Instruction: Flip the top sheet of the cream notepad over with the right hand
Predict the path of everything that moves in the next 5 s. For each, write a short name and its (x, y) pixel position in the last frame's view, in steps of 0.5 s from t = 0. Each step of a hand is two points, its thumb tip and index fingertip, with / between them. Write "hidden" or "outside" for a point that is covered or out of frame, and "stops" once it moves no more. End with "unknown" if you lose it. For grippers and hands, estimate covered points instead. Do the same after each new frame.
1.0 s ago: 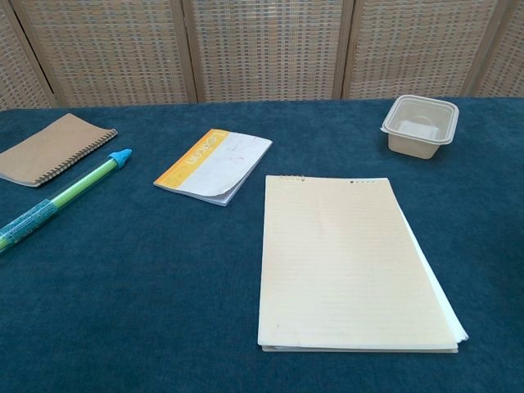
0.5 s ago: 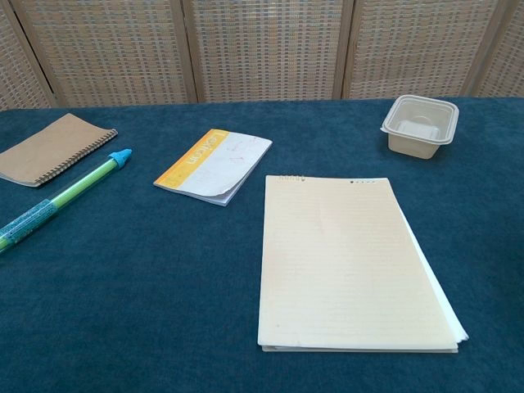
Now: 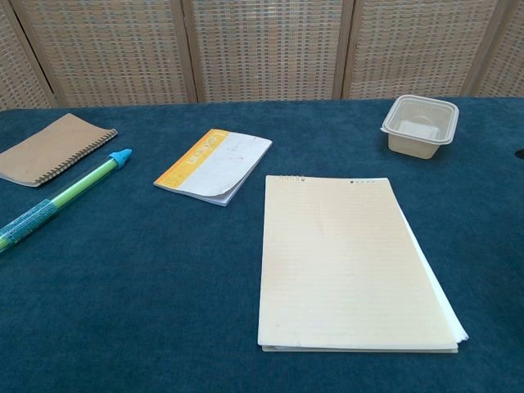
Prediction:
cream notepad: (348, 266) (348, 266) (348, 266) (348, 266) (348, 266) (348, 266) (346, 262) (334, 243) (322, 222) stops
right robot hand: (522, 274)/(515, 154) (522, 315)/(454, 191) (450, 359)/(389, 239) (416, 366)/(363, 252) (404, 363)/(356, 255) (398, 357)/(355, 255) (397, 346)/(356, 254) (386, 310)/(351, 239) (370, 274)/(341, 211) (368, 262)/(340, 202) (356, 241)/(328, 184)

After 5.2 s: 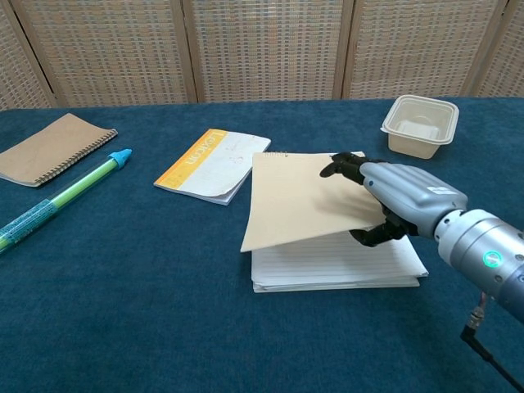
cream notepad: (326, 224) (337, 233) (354, 253) (383, 286) (414, 309) (429, 323) (428, 315) (420, 279) (405, 251) (394, 242) (392, 244)
right robot hand: (350, 230)/(320, 174) (358, 189)/(337, 180) (380, 215)/(355, 210) (421, 249)/(390, 243) (483, 297)/(440, 289) (519, 341)/(474, 334) (476, 250)/(436, 246) (432, 160)/(404, 154) (383, 104)/(365, 96) (352, 83)/(339, 74) (345, 104)/(325, 71)

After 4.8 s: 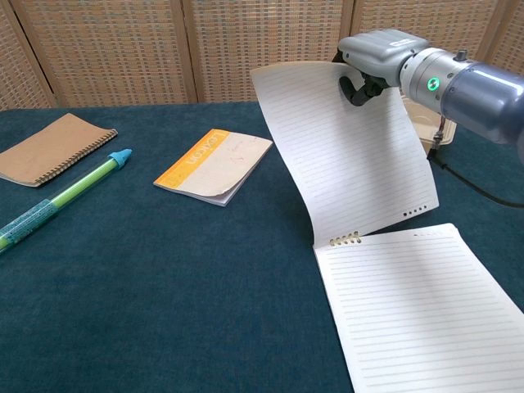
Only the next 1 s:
cream notepad: (391, 241) (393, 249) (398, 262)
right robot hand: (343, 77)/(332, 67) (347, 144)/(316, 77) (372, 145)/(340, 68)

